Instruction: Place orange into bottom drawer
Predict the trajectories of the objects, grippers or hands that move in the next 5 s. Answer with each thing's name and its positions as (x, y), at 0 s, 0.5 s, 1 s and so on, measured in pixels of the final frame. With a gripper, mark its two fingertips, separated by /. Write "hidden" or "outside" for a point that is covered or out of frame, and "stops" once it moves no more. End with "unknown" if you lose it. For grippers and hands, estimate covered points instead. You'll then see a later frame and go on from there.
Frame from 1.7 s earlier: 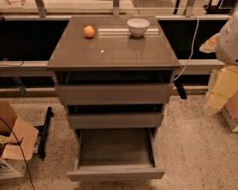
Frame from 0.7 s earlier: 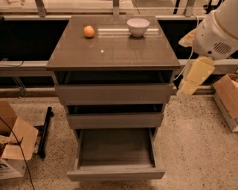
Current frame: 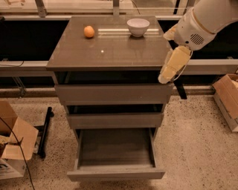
robot gripper: (162, 81)/(164, 36) (149, 74)/(156, 31) (130, 62)/(140, 25) (122, 55)/(133, 19) (113, 52)/(124, 18) (102, 51)/(112, 19) (87, 50)/(98, 20) (83, 48)/(96, 20) (84, 49)/(98, 21) (84, 47)/(101, 19) (83, 41)/(105, 17)

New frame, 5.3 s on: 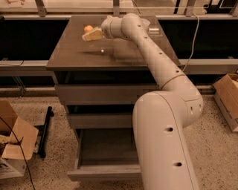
orange: (89, 32) (89, 32) (89, 32) (89, 32) (89, 32) (89, 32) (89, 32) (89, 31) (88, 29) (92, 32) (97, 35)
robot gripper: (84, 38)/(108, 16) (80, 39)/(104, 19) (77, 38)/(102, 19) (75, 37)/(101, 20) (75, 36)/(103, 19) (75, 35)/(102, 20) (76, 36)/(101, 23) (81, 32)/(92, 27) (82, 30)/(91, 26) (86, 32)/(94, 27) (90, 35)/(97, 29)

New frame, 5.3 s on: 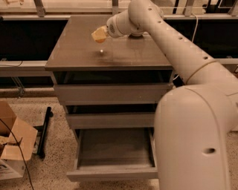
orange: (100, 37) (106, 45) (115, 58) (113, 74) (110, 82) (117, 106) (123, 121) (120, 123) (118, 125) (120, 133) (123, 141)
robot gripper: (93, 36)/(99, 30) (99, 44)/(105, 38) (107, 56)/(113, 51) (105, 72)/(111, 67) (102, 81)/(108, 75) (110, 105)/(115, 100) (117, 120)/(121, 116) (115, 122)/(119, 118) (112, 124)/(116, 120) (116, 132)/(119, 128) (119, 140)/(122, 137)

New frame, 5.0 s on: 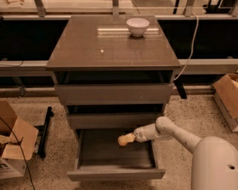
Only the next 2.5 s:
orange: (123, 141) (119, 144) (116, 147) (118, 149) (119, 152) (120, 155)
robot gripper: (119, 140)/(122, 137) (116, 143)/(119, 140) (113, 146)/(116, 142) (114, 148)/(117, 145) (116, 151)/(119, 148) (116, 153)/(119, 150)

